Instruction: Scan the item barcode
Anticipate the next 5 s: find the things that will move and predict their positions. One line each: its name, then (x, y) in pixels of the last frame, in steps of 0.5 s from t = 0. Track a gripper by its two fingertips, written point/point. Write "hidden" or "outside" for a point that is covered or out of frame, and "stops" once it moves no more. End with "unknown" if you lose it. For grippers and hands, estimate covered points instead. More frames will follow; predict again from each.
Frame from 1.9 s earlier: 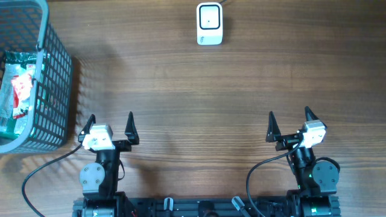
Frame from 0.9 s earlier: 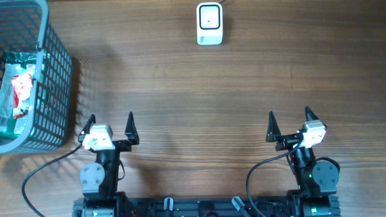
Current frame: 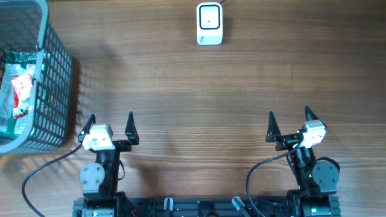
robot's left gripper: (96, 115)/(128, 113) (105, 121)/(135, 119) (113, 135)/(142, 127) (65, 45)/(100, 31) outside outside/(12, 73) (12, 87)/(43, 73) (20, 96)/(51, 83) (35, 104)/(59, 94) (34, 98)/(53, 90) outside/(14, 56)

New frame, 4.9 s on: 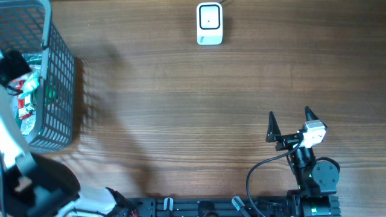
jar with green lid: (48, 94) (49, 96) (49, 98) hidden hidden hidden (156, 56) (228, 101) (240, 107) stops
small red tissue pack: (20, 83) hidden hidden hidden (23, 73) stops
robot's left gripper: outside/(22, 61) (6, 85)/(37, 68) (33, 101)/(59, 85) (49, 105)/(62, 95) (20, 86)/(33, 74) (9, 38)/(29, 26) (151, 57)/(169, 55) (228, 98)/(243, 101) (231, 102)/(252, 107) (229, 92)/(254, 106) (239, 99)/(250, 112)

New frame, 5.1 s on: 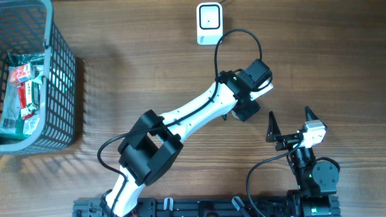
robot's left gripper: (239, 99)/(250, 113) (228, 105)/(255, 115) (229, 82)/(256, 97) (235, 95)/(250, 119) (238, 102)/(247, 117) (223, 98)/(250, 110) (229, 102)/(244, 112) (225, 99)/(253, 107) (163, 18)/(201, 15) outside/(14, 28) outside/(19, 74)

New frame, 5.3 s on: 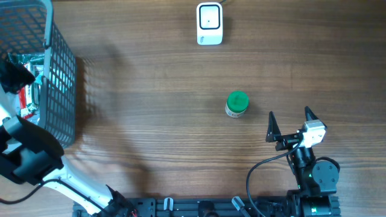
slim green and white pack: (31, 95) (31, 96) (31, 96) (31, 96) (31, 96) hidden hidden hidden hidden (180, 92) (187, 96)
red Nescafe stick sachet: (23, 99) (23, 99) (24, 100) (24, 100) (24, 100) (24, 102) (24, 102) hidden hidden (180, 86) (184, 84)
small red tissue pack: (21, 74) (22, 73) (22, 72) (22, 72) (22, 72) (16, 75) (13, 82) (14, 93) stops
large flat green and white package: (24, 96) (24, 96) (24, 96) (24, 96) (24, 96) (26, 99) (28, 101) stops
robot's left gripper: outside/(28, 87) (15, 111)/(44, 98) (17, 105)/(45, 94) (22, 103)/(50, 94) (24, 104)/(49, 96) (31, 103)/(31, 102) outside outside (128, 65)/(129, 65) (189, 94)/(191, 94) (177, 91)/(204, 90)

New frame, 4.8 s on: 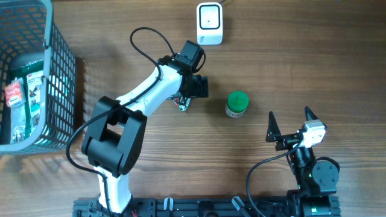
red Nescafe stick sachet: (183, 89) (186, 77) (188, 78) (189, 78) (191, 78) (192, 74) (188, 64) (201, 52) (204, 53) (206, 57) (210, 71)
robot's left gripper: (178, 94)/(204, 92) (182, 82)/(197, 83) (175, 88)/(204, 94) (186, 75)/(214, 81) (186, 75)/(214, 80) (186, 83)/(214, 81) (194, 72)/(205, 70) (205, 64)/(203, 72) (211, 65)/(207, 75) (212, 66)/(208, 75) (204, 65)/(212, 75)
robot's right gripper: (271, 113)/(304, 107) (271, 113)/(304, 107) (271, 113)/(304, 107) (271, 113)/(304, 107) (271, 113)/(304, 107) (271, 113)/(303, 107) (260, 113)/(289, 99) (243, 52)/(255, 32) (219, 50)/(222, 49) (213, 45)/(214, 44) (215, 59)/(215, 59)

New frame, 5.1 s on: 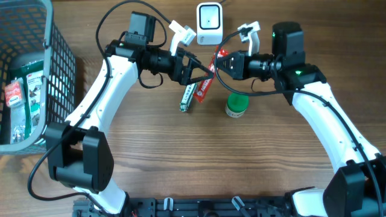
red Nescafe stick sachet: (210, 74) (214, 84) (213, 88) stops
small red tissue pack: (14, 94) (14, 94) (14, 94) (15, 93) hidden hidden hidden hidden (10, 102) hidden hidden
large flat green and white package: (30, 102) (30, 102) (30, 102) (30, 102) (30, 103) (30, 104) (23, 95) (31, 98) (40, 101) stops
robot's left gripper: (200, 64)/(211, 74) (175, 62)/(197, 66) (111, 9)/(148, 7) outside/(18, 38) (23, 114)/(52, 99) (39, 127)/(53, 117) (40, 111)/(40, 111) (9, 74)/(9, 74) outside/(17, 68) (24, 109)/(51, 91) (44, 118)/(69, 104)
robot's right gripper: (216, 63)/(216, 63) (217, 70)/(227, 69) (223, 51)/(245, 51) (248, 55)/(276, 58) (251, 54)/(280, 57) (251, 54)/(280, 57) (251, 54)/(280, 57) (269, 44)/(297, 52) (277, 44)/(304, 55) stops

